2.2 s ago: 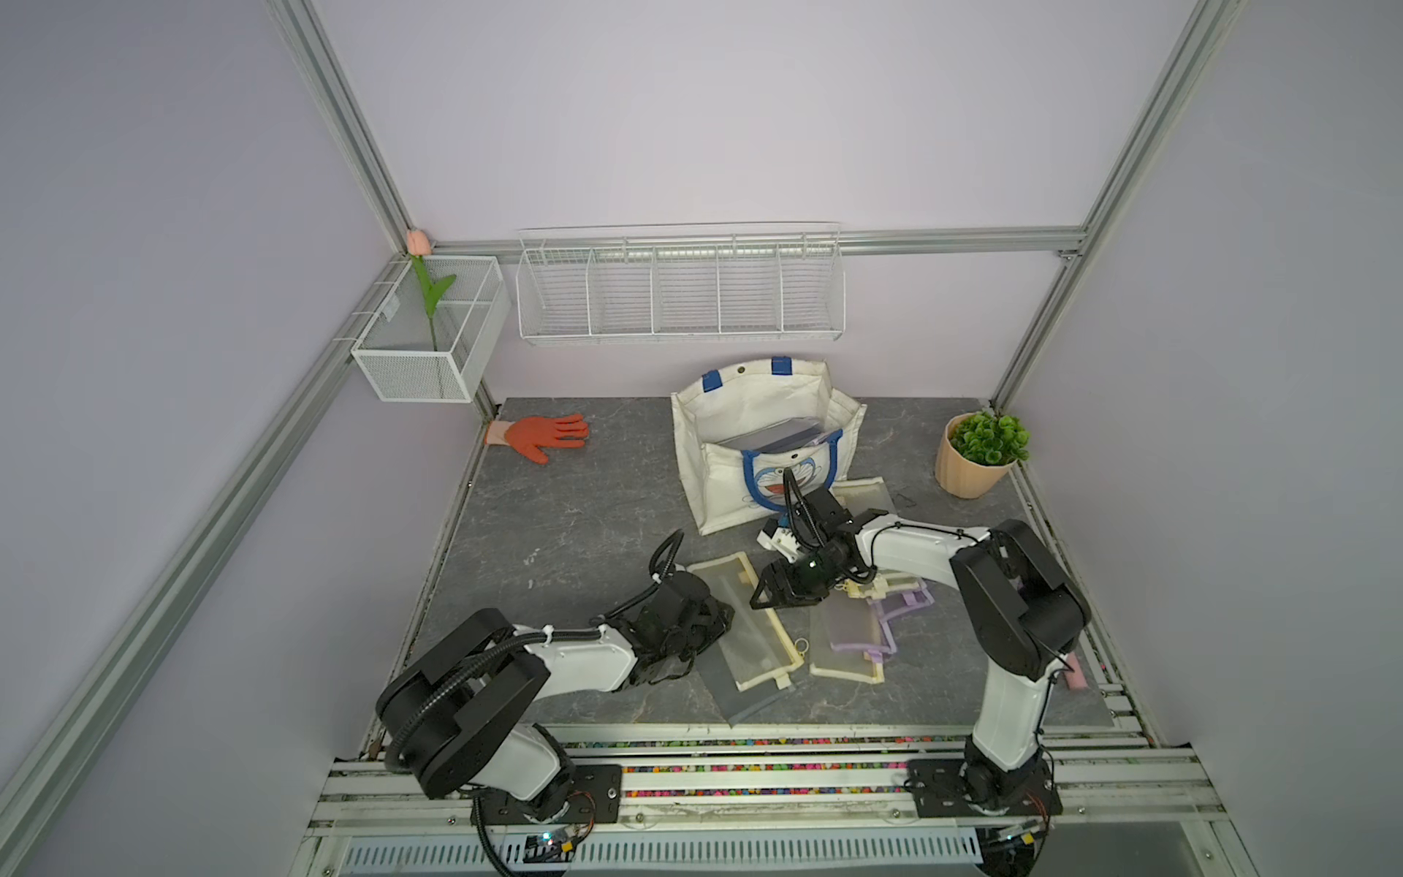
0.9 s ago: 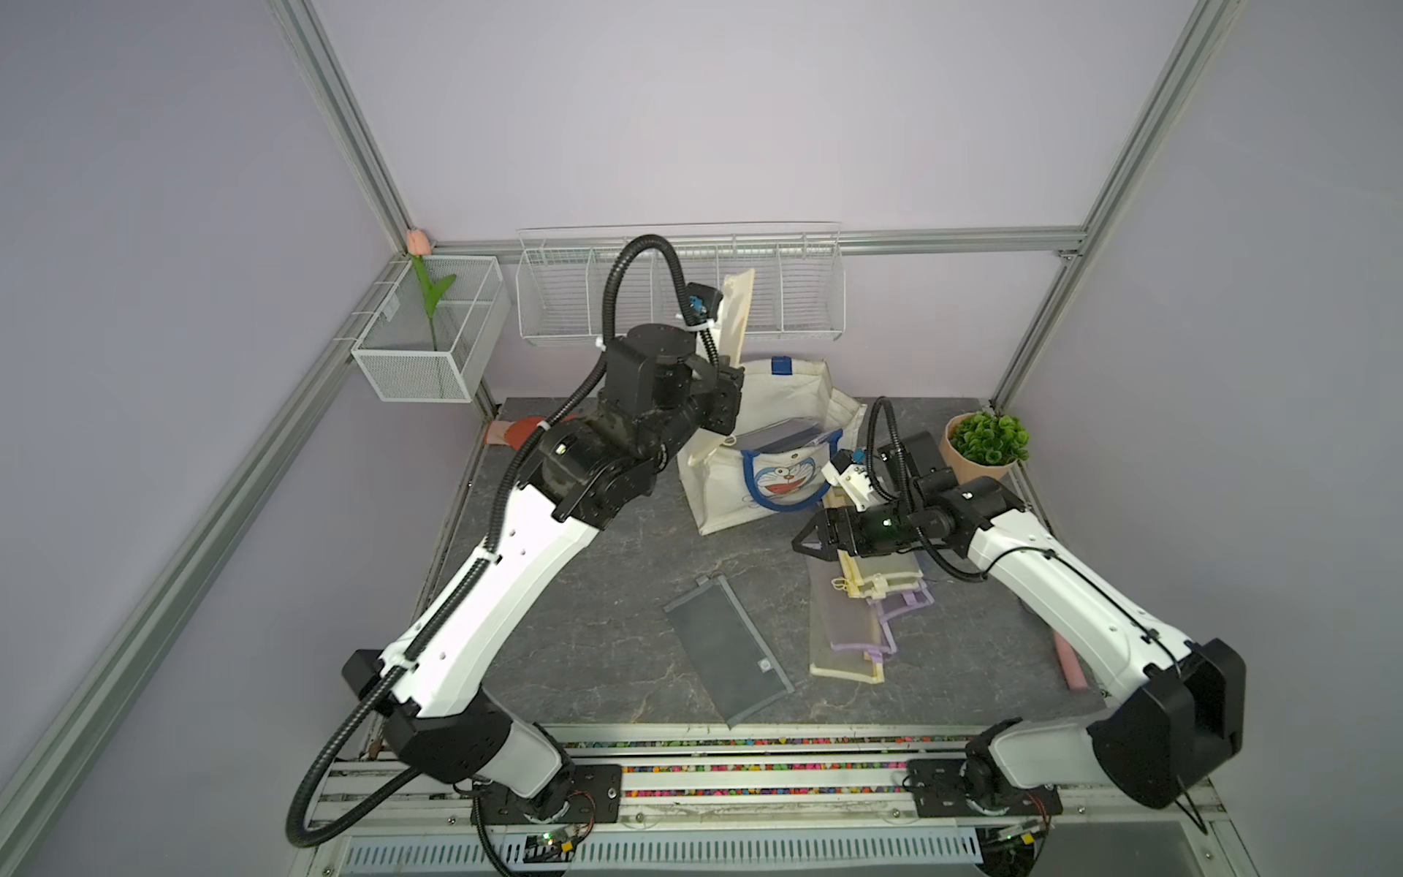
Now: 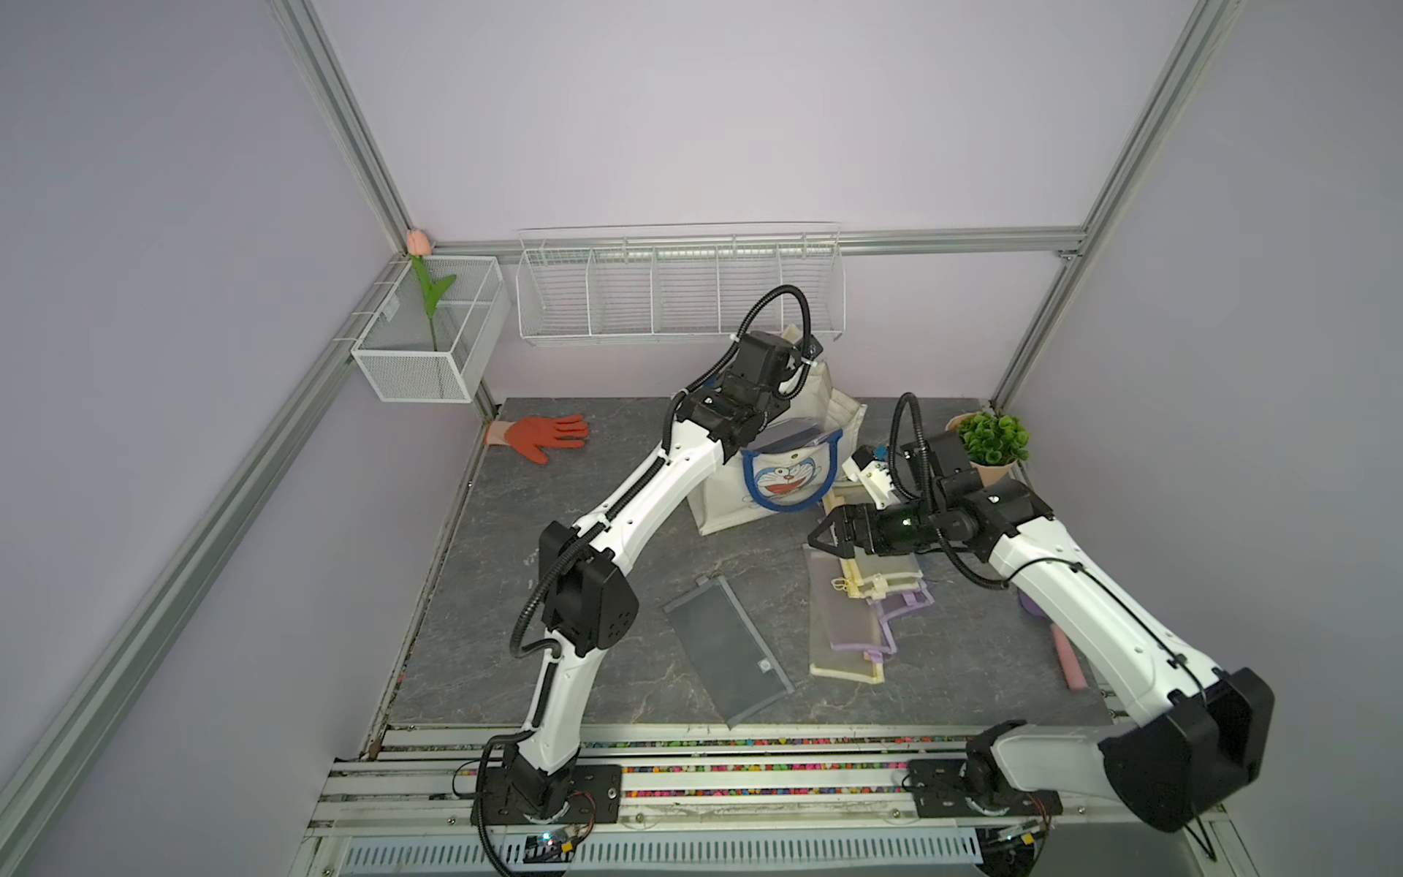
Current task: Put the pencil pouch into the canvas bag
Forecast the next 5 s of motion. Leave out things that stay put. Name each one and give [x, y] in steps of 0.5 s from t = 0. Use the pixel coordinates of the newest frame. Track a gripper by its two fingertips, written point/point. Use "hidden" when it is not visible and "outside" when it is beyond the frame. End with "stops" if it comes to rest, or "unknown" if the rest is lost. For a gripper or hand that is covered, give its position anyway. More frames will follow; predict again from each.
cream-edged mesh pouch: [807, 395] [798, 417] [791, 423] [780, 430] [772, 436] [772, 436] [772, 436] [772, 436] [772, 436] [772, 436] hidden
grey mesh pouch: [728, 649] [728, 649] [728, 649] [728, 649] [728, 649] [728, 649] [724, 645] [706, 611] [670, 462] [783, 333] [804, 391]
robot's left gripper: [761, 375]/[762, 377] [763, 408]/[764, 409] [756, 384]/[774, 408] [710, 402]/[758, 426] [653, 594]/[701, 586] [670, 651]/[702, 627] [697, 637]/[717, 619] [709, 604]/[711, 603] [668, 446]/[670, 446] [757, 326]/[760, 327] [778, 371]/[779, 373]
robot's right gripper: [810, 540]/[850, 540] [814, 537]/[854, 538] [817, 536]/[856, 537] [811, 542]/[850, 543] [759, 583]/[795, 579] [739, 616]/[769, 612] [728, 619]/[751, 617] [738, 619]/[753, 617] [769, 547]/[792, 539] [811, 525]/[840, 524] [822, 522]/[852, 523]

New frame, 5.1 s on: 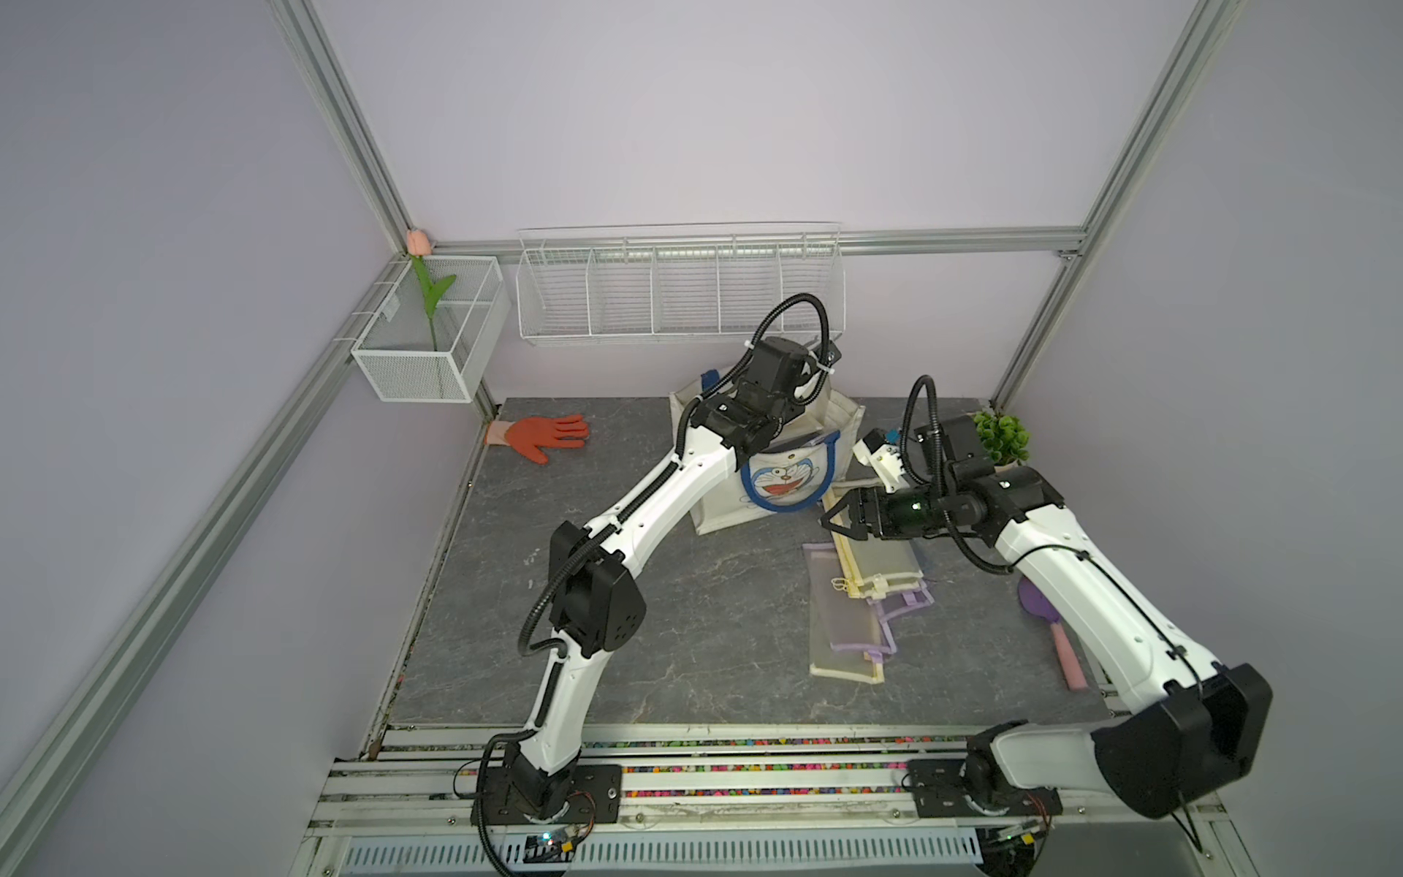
grey mesh pouch: [807, 399] [800, 415] [794, 425] [785, 429] [775, 435] stops
robot's left gripper: [777, 374]/[778, 376] [781, 387]/[783, 389] [775, 392]/[787, 408] [774, 368]/[801, 393] [755, 470]/[796, 489] [762, 537]/[802, 547] [759, 553]/[799, 558] [806, 573]/[843, 574] [817, 576]/[848, 573] [832, 574]/[855, 571] [836, 575]/[859, 573]
robot's right gripper: [823, 522]/[852, 523] [827, 519]/[856, 521] [831, 516]/[860, 519] [840, 512]/[870, 516] [860, 532]/[891, 541] [831, 573]/[859, 583] [832, 544]/[861, 551] [873, 536]/[903, 549] [874, 543]/[903, 556] [867, 551]/[889, 561] [865, 552]/[896, 561]

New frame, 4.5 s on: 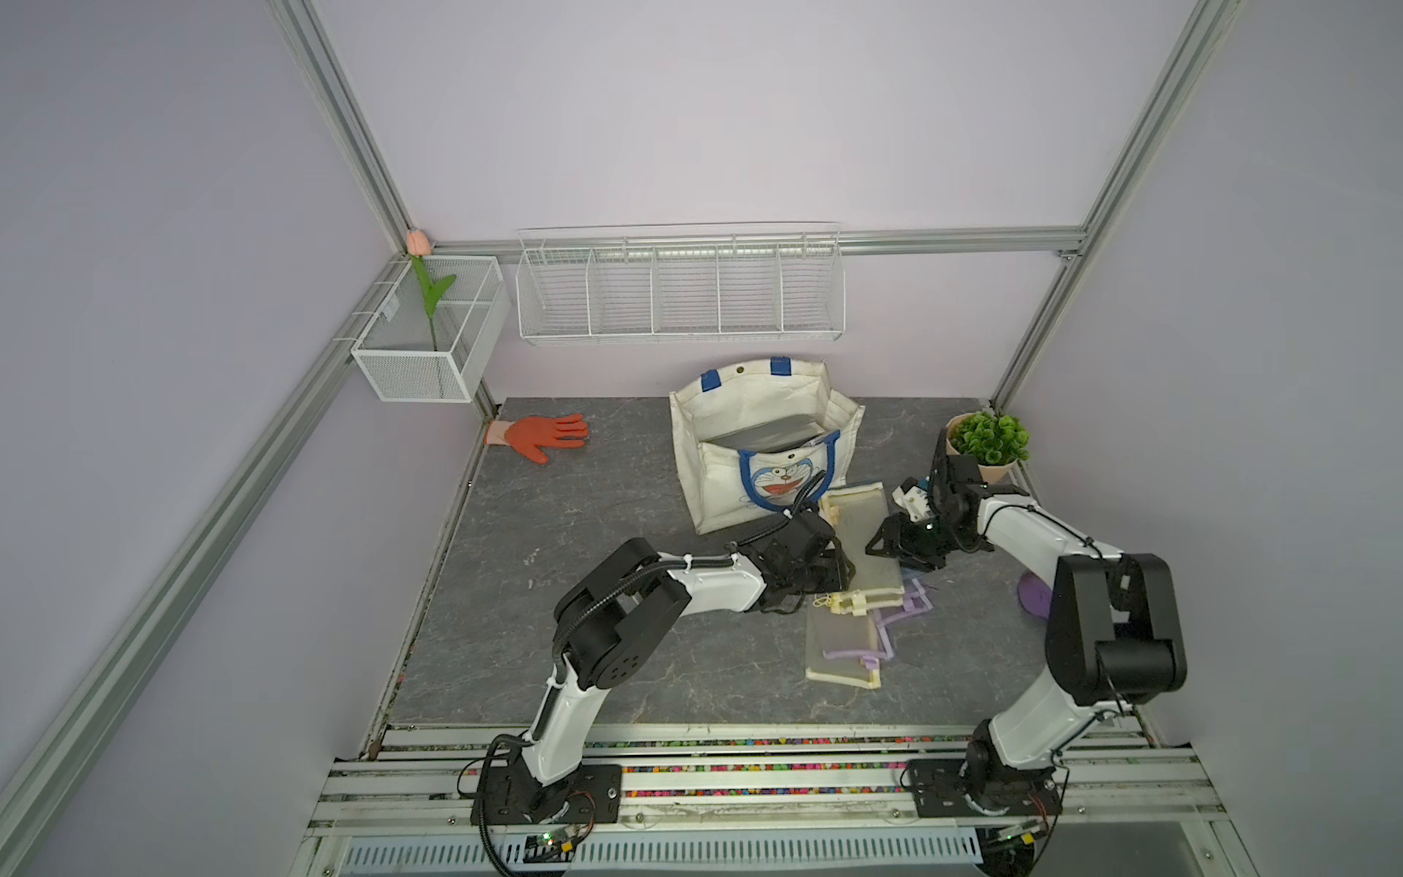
yellow-edged mesh pouch: [864, 544] [868, 542] [870, 542] [872, 539] [868, 529] [835, 497] [811, 479] [808, 449] [818, 371] [806, 396] [794, 422]
robot's left gripper: [832, 574]/[855, 571] [836, 575]/[859, 573] [838, 573]/[860, 571] [839, 572]/[861, 570] [820, 571]/[851, 569] [765, 494]/[802, 493] [786, 481]/[795, 482] [779, 407]/[782, 408] [784, 358]/[786, 360] [758, 406]/[759, 407] [757, 400]/[773, 422]
robot's right gripper: [866, 551]/[888, 560] [865, 552]/[897, 562] [871, 553]/[906, 565] [864, 557]/[889, 566] [870, 559]/[872, 560] [840, 547]/[841, 546] [809, 528]/[810, 527] [826, 522]/[855, 516] [852, 526]/[891, 529] [856, 526]/[897, 532] [864, 522]/[905, 531]

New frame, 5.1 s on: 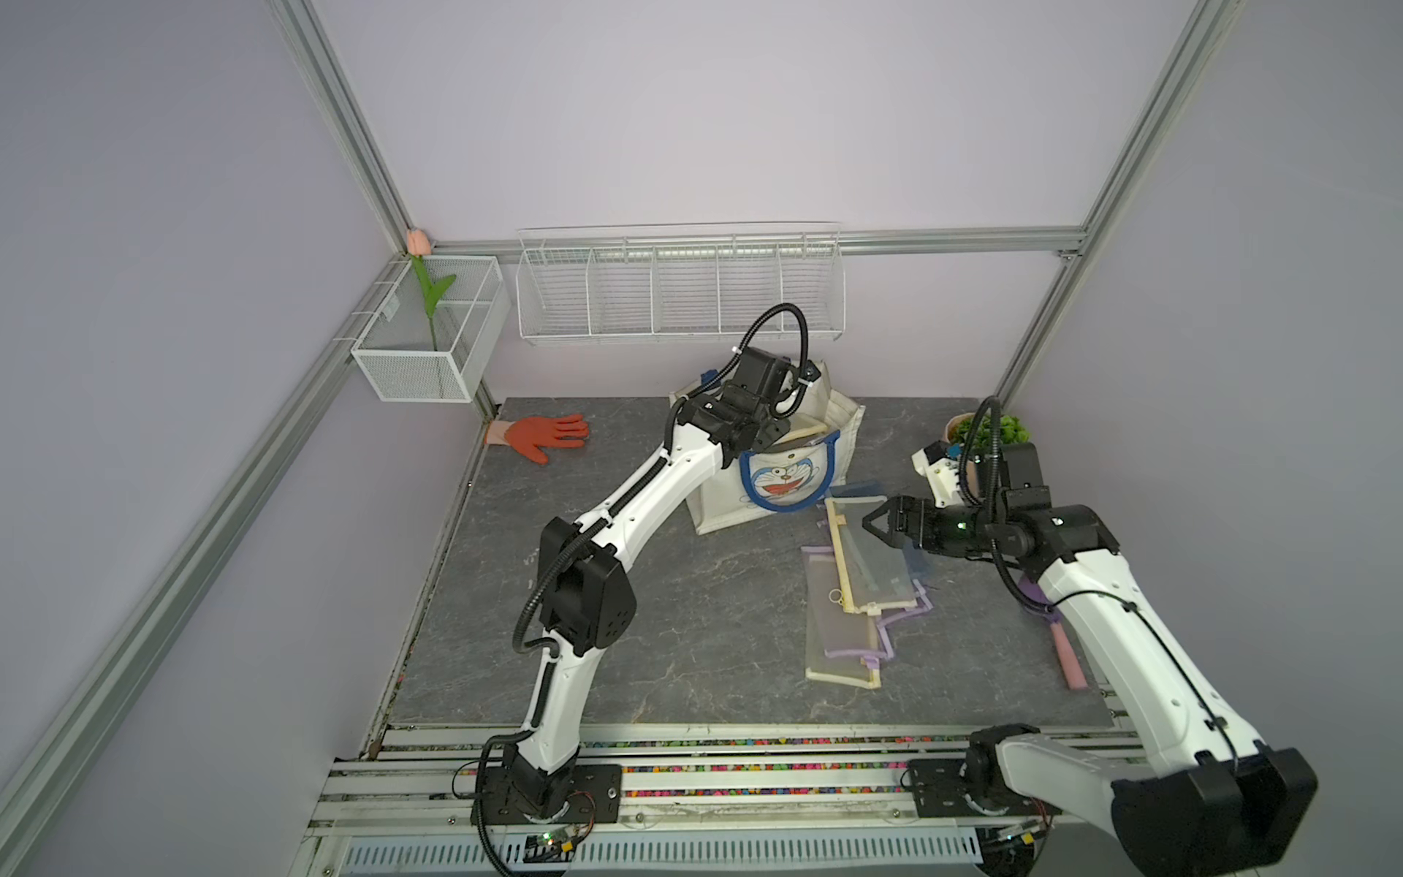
yellow-edged mesh pouch: [870, 553] [870, 553] [868, 553] [866, 553] [865, 542] [864, 531] [847, 508] [822, 489] [811, 464] [807, 429] [803, 404]
robot's left gripper: [758, 397]/[776, 421] [783, 427]/[825, 454] [809, 549]/[845, 551] [815, 556]/[842, 550] [837, 547]/[859, 541] [830, 523]/[857, 518] [783, 477]/[814, 474] [794, 471]/[800, 470] [757, 387]/[760, 388] [764, 341]/[766, 343] [768, 379]/[769, 381]
robot's right gripper: [864, 523]/[906, 531] [877, 524]/[920, 541] [868, 534]/[908, 553] [863, 537]/[894, 553] [858, 540]/[873, 547] [869, 522]/[871, 522] [846, 520]/[847, 519] [828, 486]/[829, 486] [826, 487]/[851, 489] [847, 497]/[883, 507] [860, 498]/[898, 510]

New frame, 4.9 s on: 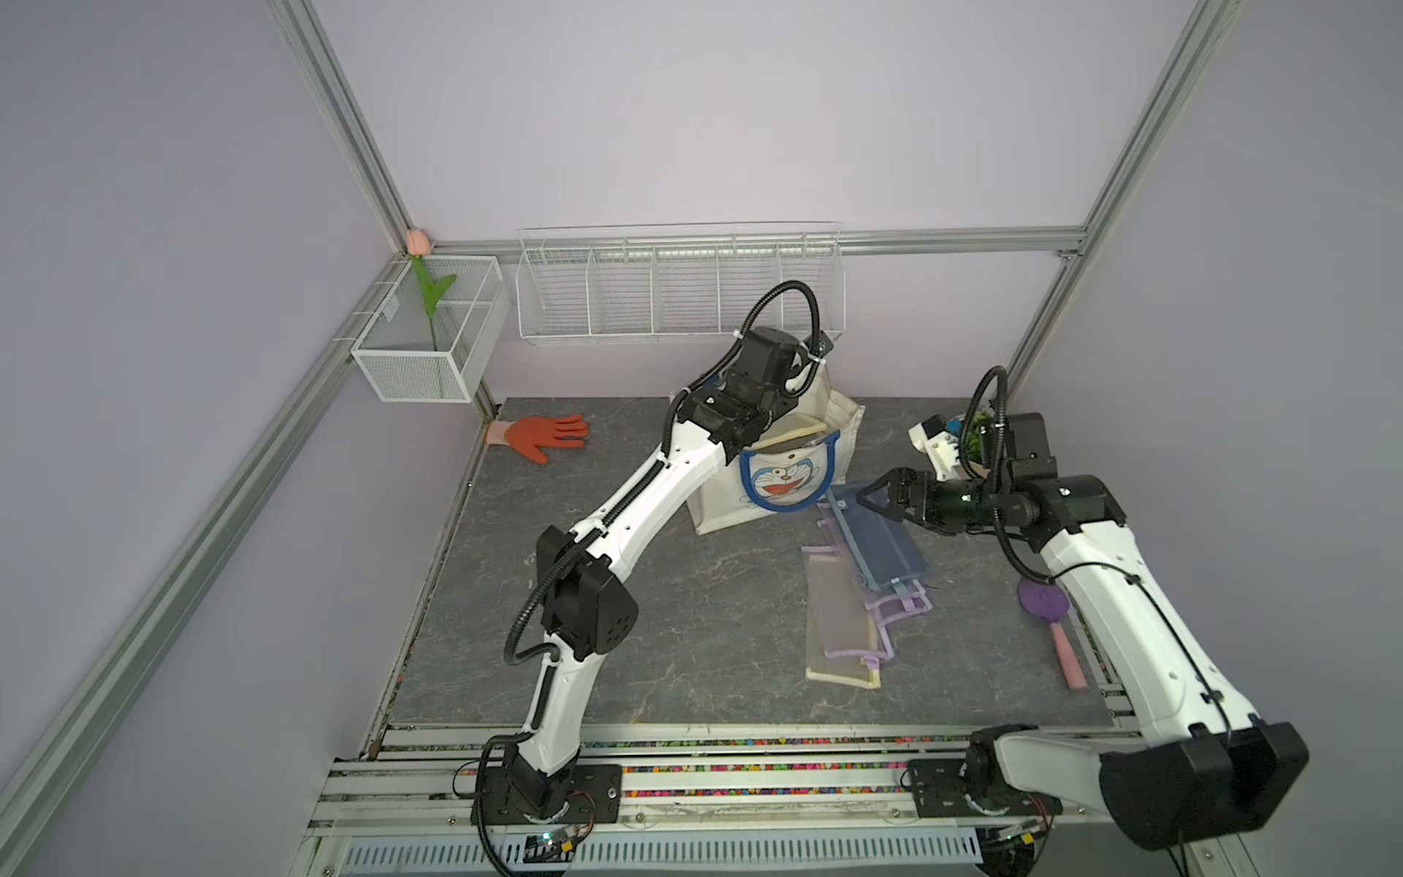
yellow-edged mesh pouch: [804, 401] [795, 414] [785, 428] [777, 434] stops
robot's left gripper: [769, 370]/[770, 372] [764, 396]/[775, 410] [760, 371]/[786, 395] [788, 504]/[823, 515] [790, 546]/[822, 546] [790, 604]/[816, 597] [809, 606]/[830, 599] stops
robot's right gripper: [858, 498]/[895, 510] [862, 503]/[901, 516] [864, 507]/[905, 521] [859, 523]/[896, 540] [828, 551]/[864, 566] [835, 575]/[870, 593] [829, 582]/[860, 600] stops

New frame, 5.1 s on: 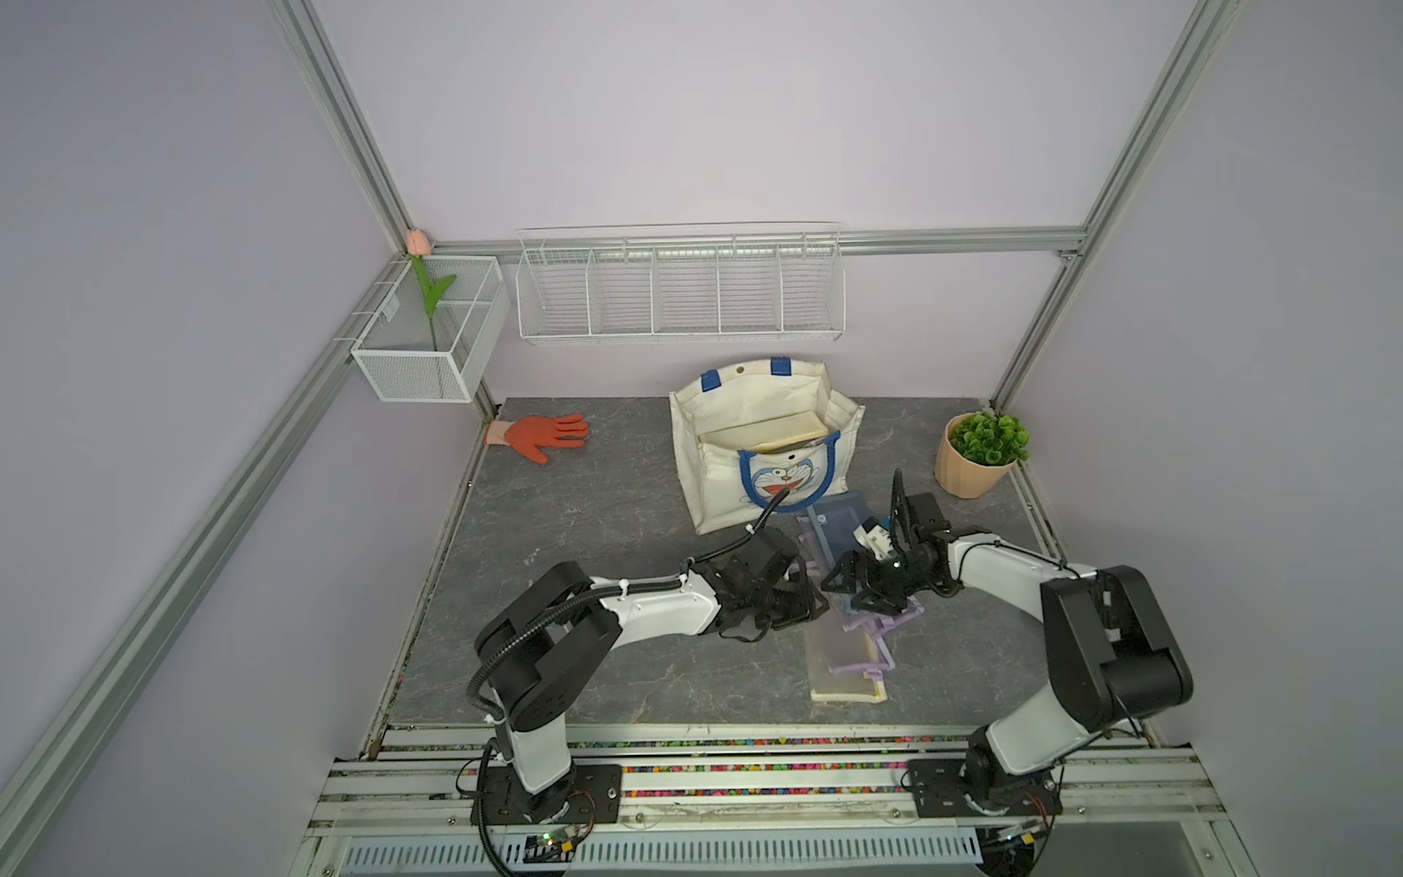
purple mesh pouch: [840, 616] [840, 616] [840, 616] [840, 616] [840, 616] [840, 616] [840, 618] [840, 618] [831, 603] [789, 522] [795, 435]
cream-edged mesh pouch: [842, 642] [842, 642] [842, 642] [842, 642] [842, 642] [842, 642] [844, 644] [844, 645] [824, 638] [787, 627] [787, 627]
robot's left gripper: [809, 613]/[827, 607] [810, 616]/[828, 609] [807, 625]/[824, 617] [807, 629]/[823, 620] [808, 635]/[824, 627] [808, 637]/[825, 628] [819, 644]/[835, 635] [826, 638]/[837, 630] [827, 604]/[829, 603] [787, 531]/[790, 532] [760, 444]/[762, 446]
robot's right gripper: [822, 588]/[851, 604] [821, 588]/[851, 604] [821, 588]/[851, 604] [821, 589]/[851, 605] [821, 589]/[851, 606] [821, 590]/[851, 606] [822, 591]/[852, 607] [822, 592]/[852, 607] [828, 574]/[866, 588] [840, 549]/[881, 560] [840, 547]/[881, 558]

